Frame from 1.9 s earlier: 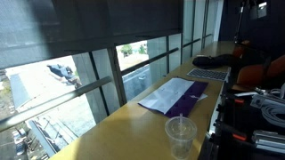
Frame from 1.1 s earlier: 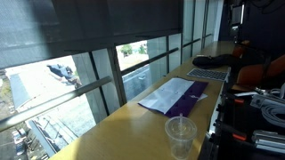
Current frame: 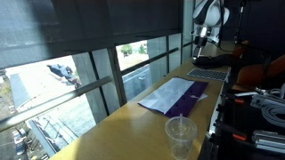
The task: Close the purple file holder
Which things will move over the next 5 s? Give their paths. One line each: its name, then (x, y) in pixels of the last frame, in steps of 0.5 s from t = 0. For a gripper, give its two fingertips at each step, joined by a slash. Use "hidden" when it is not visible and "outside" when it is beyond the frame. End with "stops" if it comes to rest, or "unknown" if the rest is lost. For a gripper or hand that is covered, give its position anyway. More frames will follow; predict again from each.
gripper: (194, 61)/(194, 63) (186, 73)/(184, 76) (179, 76)/(176, 80) (176, 76)/(172, 78) (179, 74)/(175, 77) (180, 74)/(177, 77) (176, 76)/(173, 79) stops

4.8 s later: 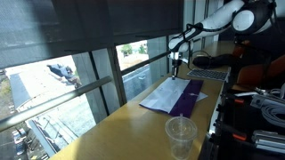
purple file holder: (174, 96) (174, 97) (173, 96) (173, 94) (182, 83) (188, 67) (193, 72) (198, 78) (192, 78) (187, 78) (183, 80)
gripper: (176, 78)/(174, 80) (175, 78)/(174, 80) (174, 78)/(174, 78) (174, 74)/(174, 74) (176, 61)/(176, 61) (176, 46)/(176, 46) (179, 50)/(179, 50) (184, 57)/(184, 57) (179, 57)/(179, 57) (172, 58)/(172, 58) (168, 61)/(168, 64)

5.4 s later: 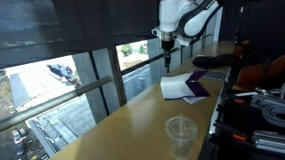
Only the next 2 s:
gripper: (166, 59)/(167, 66) (172, 49)/(172, 57) (188, 42)/(188, 48) (198, 41)/(198, 45) (199, 41)/(198, 45)

